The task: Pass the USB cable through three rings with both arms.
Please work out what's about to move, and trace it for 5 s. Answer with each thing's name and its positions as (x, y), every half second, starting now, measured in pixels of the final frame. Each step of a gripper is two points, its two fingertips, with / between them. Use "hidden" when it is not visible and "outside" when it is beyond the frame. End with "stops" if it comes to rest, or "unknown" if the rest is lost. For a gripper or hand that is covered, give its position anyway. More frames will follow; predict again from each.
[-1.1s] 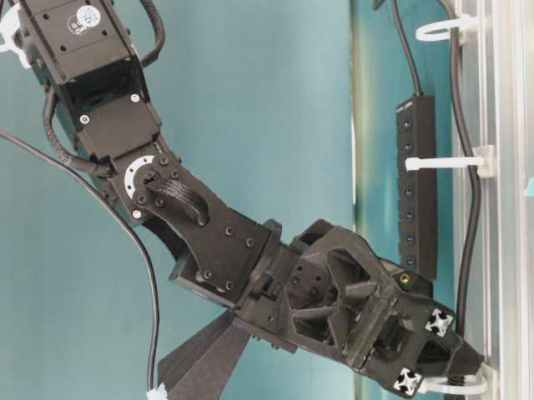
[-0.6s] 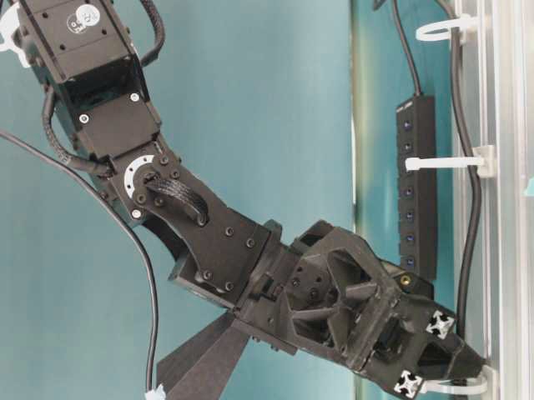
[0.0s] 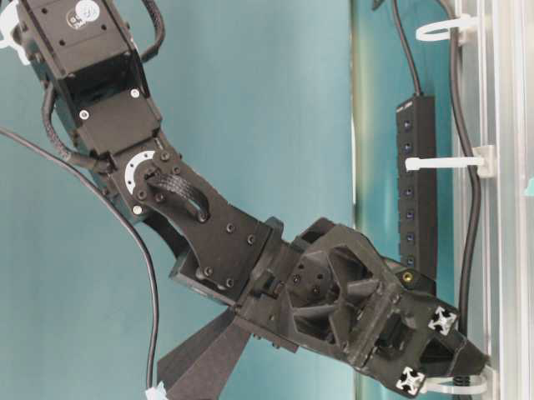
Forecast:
black gripper: (486, 362)/(483, 360) (464, 366)/(464, 360) (424, 339)/(430, 334) (377, 290)/(383, 285) (304, 245)/(311, 239) (262, 154)/(235, 159) (245, 103)/(222, 120) (235, 91)/(215, 113) stops

